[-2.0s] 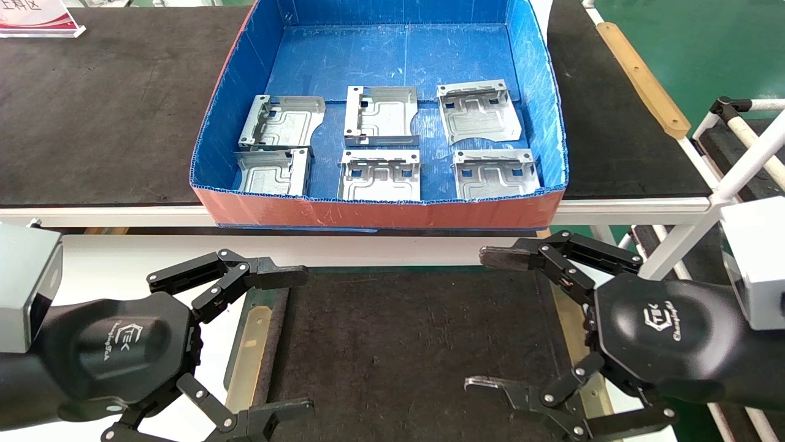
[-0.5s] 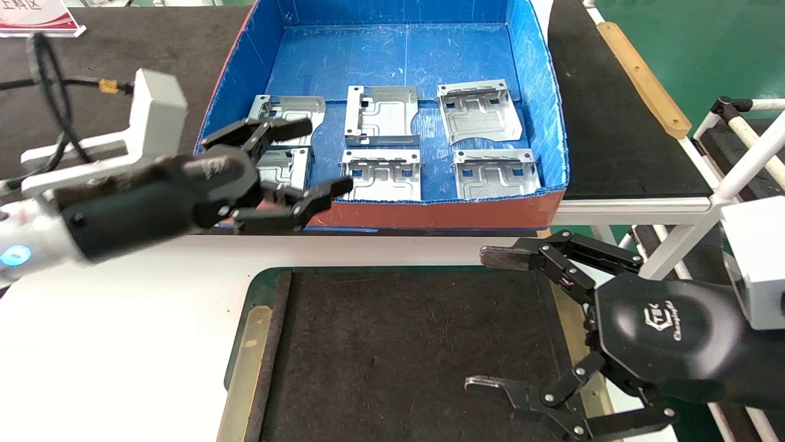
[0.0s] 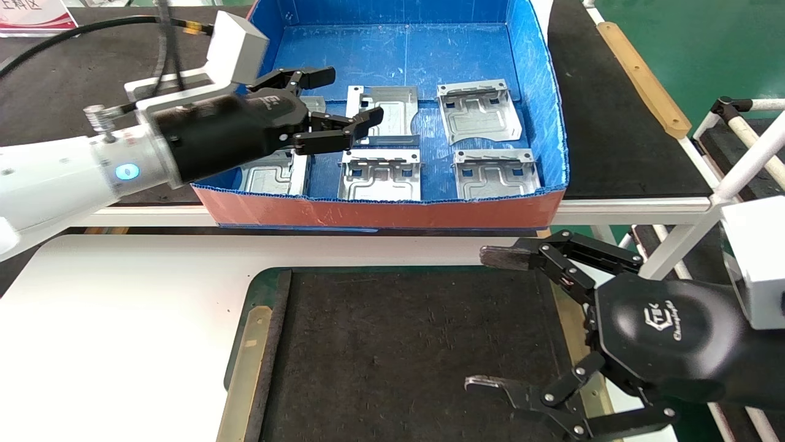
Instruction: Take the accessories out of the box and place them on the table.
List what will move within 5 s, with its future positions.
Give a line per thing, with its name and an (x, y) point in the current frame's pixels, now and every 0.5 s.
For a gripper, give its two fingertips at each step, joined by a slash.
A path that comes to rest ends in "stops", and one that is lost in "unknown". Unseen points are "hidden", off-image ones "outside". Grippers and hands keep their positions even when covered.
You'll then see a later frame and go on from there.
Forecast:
robot's left gripper: (364, 108)/(327, 72) (376, 100)/(339, 67) (371, 100)/(333, 70) (370, 102)/(332, 74) (370, 108)/(333, 79) (370, 106)/(334, 79) (367, 102)/(341, 82) (361, 95)/(351, 88) (361, 84)/(356, 80) (371, 42)/(365, 37) (366, 58)/(362, 50)
robot's right gripper: (504, 366)/(508, 270) (504, 366)/(508, 270) (504, 366)/(508, 270) (504, 366)/(508, 270) (504, 366)/(508, 270) (502, 363)/(506, 272) (493, 348)/(497, 281) (486, 326)/(489, 298) (486, 315)/(486, 308) (486, 319)/(487, 304) (489, 339)/(493, 288)

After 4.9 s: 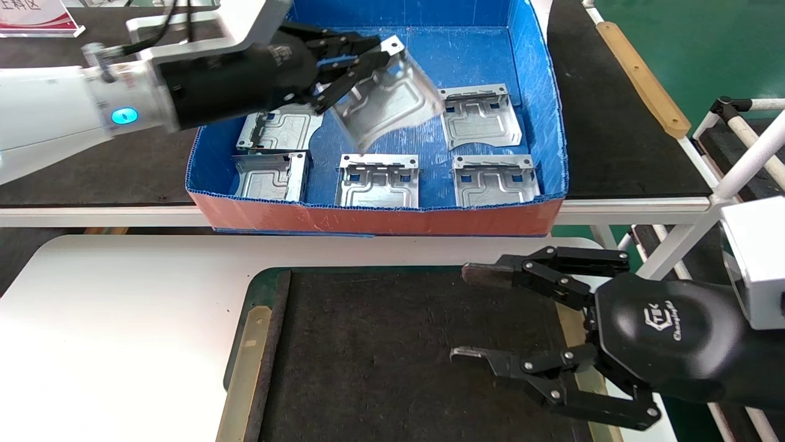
silver metal bracket: (383, 96) (367, 176) (371, 267) (374, 359) (443, 386) (497, 350) (504, 346) (499, 334) (515, 343) stops
robot's left gripper: (369, 50)/(364, 42) (360, 113)/(357, 102) (368, 245)/(368, 233) (393, 299)/(393, 288) (452, 325)/(451, 315) (496, 308)/(495, 300) (505, 306)/(504, 298) (505, 299)/(504, 292) (516, 303)/(515, 295) stops
robot's right gripper: (488, 334)/(491, 292) (498, 356)/(502, 276) (503, 365)/(508, 270) stops

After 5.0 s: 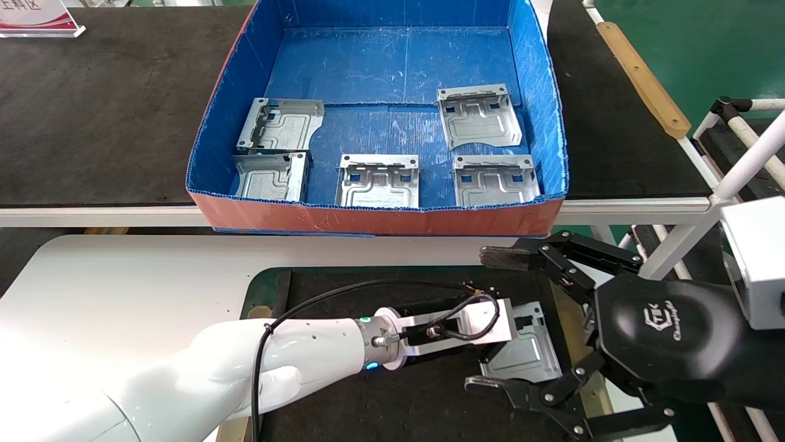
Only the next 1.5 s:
robot's left gripper: (519, 308)/(517, 301) (521, 313)/(519, 303) (520, 318)/(515, 294) (515, 318)/(499, 273)

